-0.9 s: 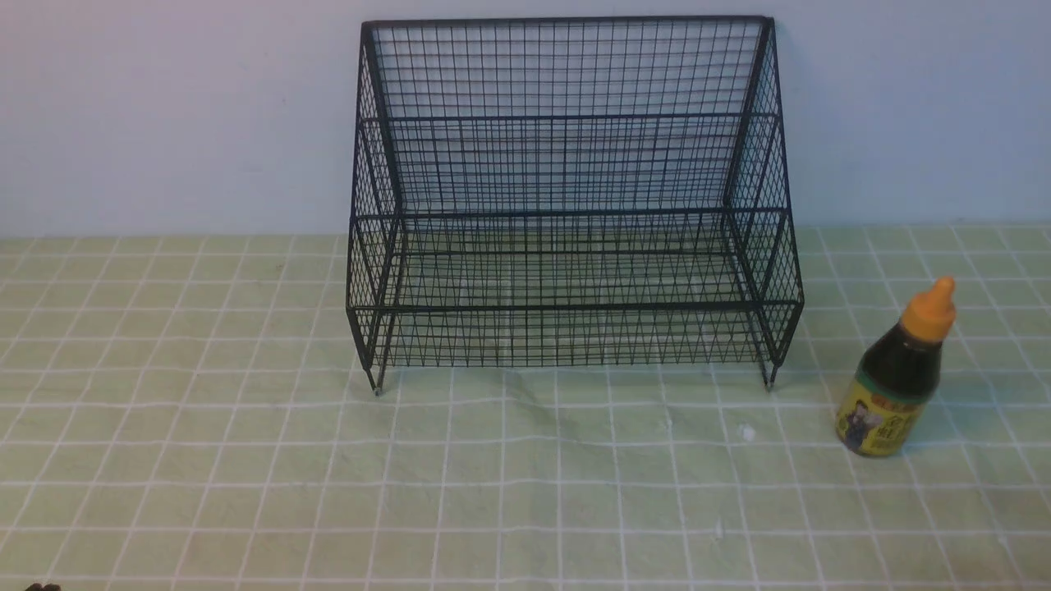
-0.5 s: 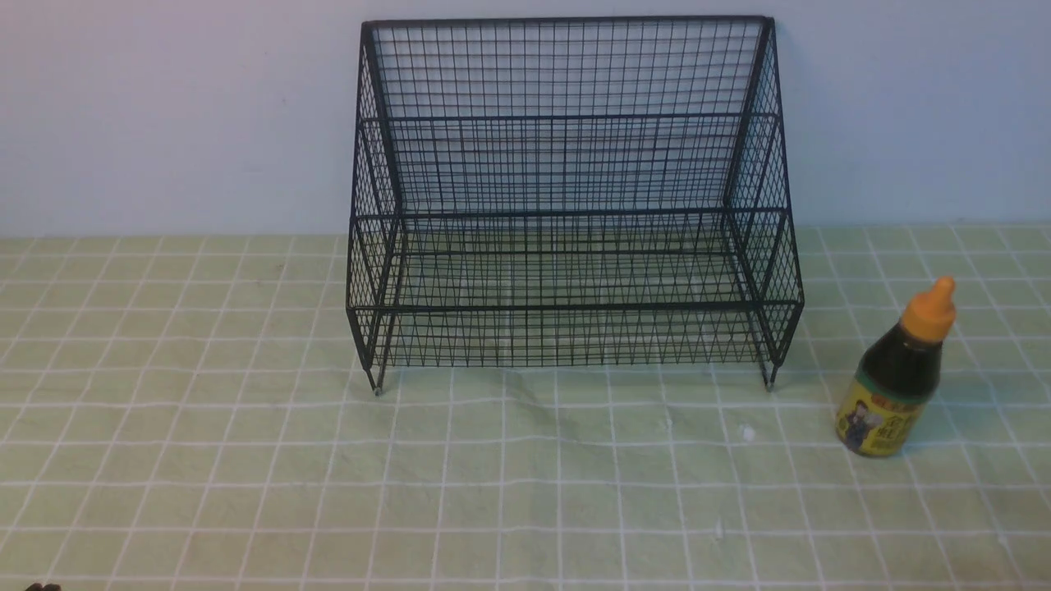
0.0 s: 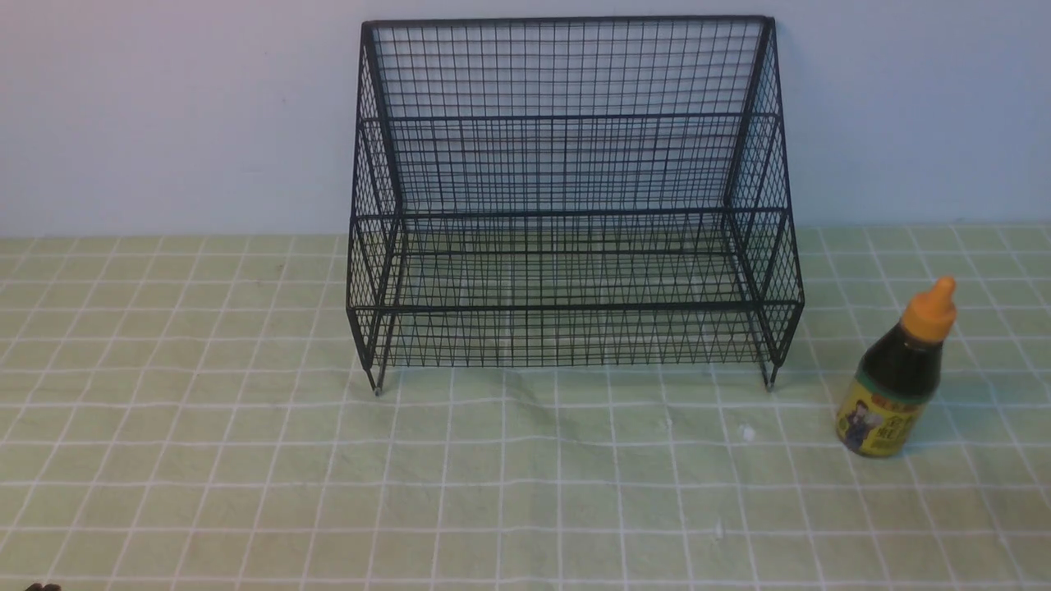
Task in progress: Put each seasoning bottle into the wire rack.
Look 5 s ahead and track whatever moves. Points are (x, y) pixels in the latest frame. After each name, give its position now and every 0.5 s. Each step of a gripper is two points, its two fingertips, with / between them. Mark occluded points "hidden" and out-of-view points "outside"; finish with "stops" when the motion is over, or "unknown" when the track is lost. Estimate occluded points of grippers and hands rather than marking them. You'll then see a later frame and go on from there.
dark sauce bottle with orange cap: (893, 376) (893, 376) (893, 376) (893, 376) (895, 377) (875, 363) (816, 326) (756, 290) (720, 269) stops
robot's right gripper: outside outside outside (973, 235)/outside (880, 308)/(958, 308) (919, 314)/(962, 311) (826, 61)/(871, 54) (712, 171)/(747, 164) (713, 202)/(769, 192) (1026, 0)/outside outside

